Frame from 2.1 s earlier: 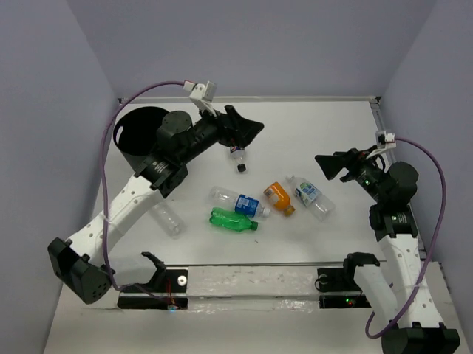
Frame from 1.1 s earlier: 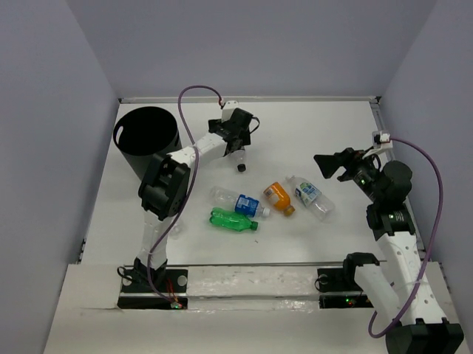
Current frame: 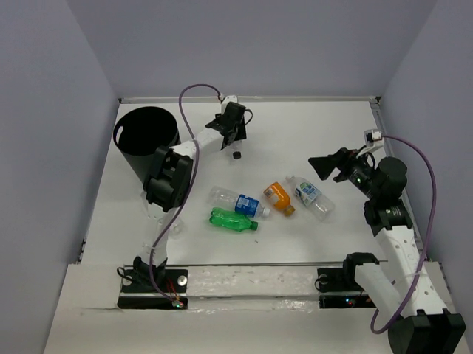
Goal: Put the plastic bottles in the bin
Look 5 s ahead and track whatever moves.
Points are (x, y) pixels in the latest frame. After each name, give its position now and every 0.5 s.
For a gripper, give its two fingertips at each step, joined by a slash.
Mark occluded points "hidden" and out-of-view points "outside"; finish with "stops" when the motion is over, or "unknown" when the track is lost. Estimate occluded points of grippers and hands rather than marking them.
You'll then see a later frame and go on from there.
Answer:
small clear bottle with black cap: (235, 137) (196, 68) hidden hidden hidden hidden hidden hidden hidden hidden hidden
clear unlabelled bottle: (163, 212) (163, 212) (163, 212) (163, 212) (163, 212) (165, 209) (168, 204) (155, 141) (138, 111) (141, 121) (146, 146)
robot's left gripper: (227, 134)/(241, 133) (154, 55)/(173, 48) (121, 109)/(140, 100) (123, 106)/(149, 91) (129, 133)/(156, 129) (151, 154)/(176, 151) (140, 149)/(167, 146) (114, 141)/(142, 141) (114, 150)/(142, 147) (122, 152)/(150, 149) (131, 152)/(159, 151)
robot's right gripper: (309, 158)/(326, 155) (295, 166)/(309, 161) (264, 184)/(275, 171) (207, 207)/(222, 188) (160, 204)/(180, 188) (147, 209)/(164, 195) (159, 213)/(172, 202) (142, 145)/(158, 132) (122, 110)/(138, 98) (124, 118)/(143, 102) (152, 139)/(166, 123)

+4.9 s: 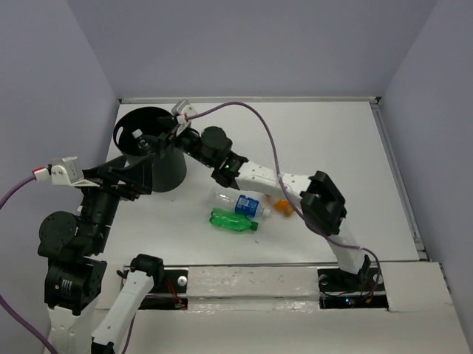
clear bottle with blue-green-white label: hidden (311, 198) (311, 197) (311, 192) (314, 177) (215, 97) (160, 103) (152, 134) stops
robot's left gripper: (127, 152)/(155, 150) (175, 177)/(196, 174) (194, 190)/(213, 188) (191, 186)/(213, 186) (181, 176)/(204, 178) (139, 162)/(164, 162) (131, 170)/(155, 166) (151, 179)/(173, 175) (188, 197)/(208, 191) (202, 190)/(222, 185) (204, 183)/(225, 182)
robot's right gripper: (142, 135)/(158, 118) (239, 184)/(259, 174) (297, 186)/(322, 187) (293, 182)/(317, 180) (300, 166)/(319, 163) (199, 84)/(219, 74) (145, 91)/(159, 82) (136, 114)/(153, 101) (236, 144)/(253, 137) (271, 195)/(293, 189) (270, 193)/(285, 189)

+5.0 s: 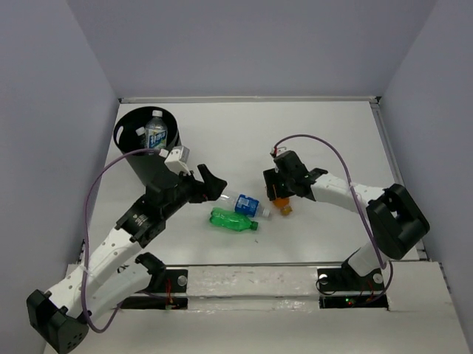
orange bottle: (279, 198) (241, 149) (162, 112) (141, 123) hidden hidden hidden hidden hidden hidden hidden
robot's left gripper: (204, 183)/(225, 182) (161, 163)/(185, 169) (132, 170)/(155, 167) (126, 172)/(150, 168) (120, 148)/(148, 140) (147, 133)/(176, 124) (140, 128)/(166, 120) (144, 130)/(165, 124) (138, 119)/(156, 112) (138, 130)/(155, 122) (128, 124)/(153, 111)
robot's right gripper: (270, 193)/(285, 189) (237, 138)/(254, 131) (142, 102)/(156, 92) (128, 133)/(144, 120) (159, 124)/(176, 111) (238, 175)/(248, 168) (252, 186)/(261, 179) (247, 194)/(256, 186) (247, 195)/(256, 186) (245, 196)/(254, 187) (236, 209)/(251, 193)

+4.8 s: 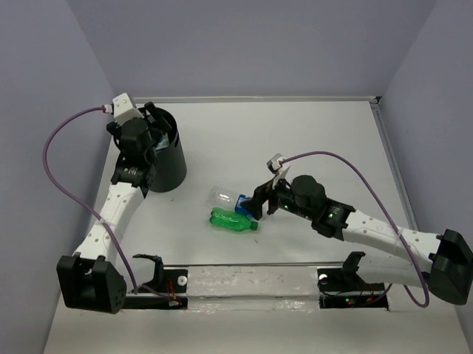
clear bottle with blue label: (238, 203) (238, 203) (238, 203) (239, 202) (244, 192) (217, 141) (173, 103) (151, 125) (137, 140) (134, 143) (134, 144)
robot's left gripper: (132, 126)/(157, 113) (138, 130)/(164, 122) (160, 163)/(185, 165) (166, 154)/(189, 162) (167, 157)/(191, 163) (155, 145)/(179, 149) (135, 138)/(161, 142) (128, 139)/(155, 141) (130, 140)/(156, 139) (150, 160)/(172, 155) (204, 218)/(222, 208)
robot's right gripper: (239, 203)/(255, 189) (229, 218)/(242, 200) (219, 211)/(233, 193) (215, 196)/(228, 181) (231, 183)/(241, 172) (206, 131)/(219, 120) (148, 60)/(163, 49) (137, 101)/(149, 91) (127, 136)/(142, 118) (172, 136)/(190, 116) (257, 195)/(277, 183)

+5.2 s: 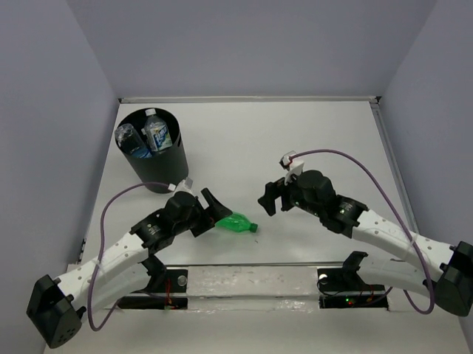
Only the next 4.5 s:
green bottle: (233, 220) (233, 221) (230, 222) (231, 222) (218, 202) (186, 142) hidden hidden hidden (154, 145)
robot's left gripper: (212, 223)/(229, 211) (213, 223)/(231, 209) (214, 211)/(232, 200) (217, 209)/(234, 201) (212, 192)/(228, 186) (119, 114)/(139, 99) (119, 110)/(138, 99) (131, 136)/(155, 123) (124, 105)/(152, 88) (138, 137)/(165, 137)
robot's right gripper: (258, 198)/(278, 187) (255, 211)/(273, 198) (254, 211)/(272, 198) (256, 210)/(273, 197) (259, 208)/(277, 195) (262, 202)/(280, 190) (263, 206)/(280, 193) (263, 206)/(280, 192) (262, 207)/(279, 193) (290, 194)/(307, 179)

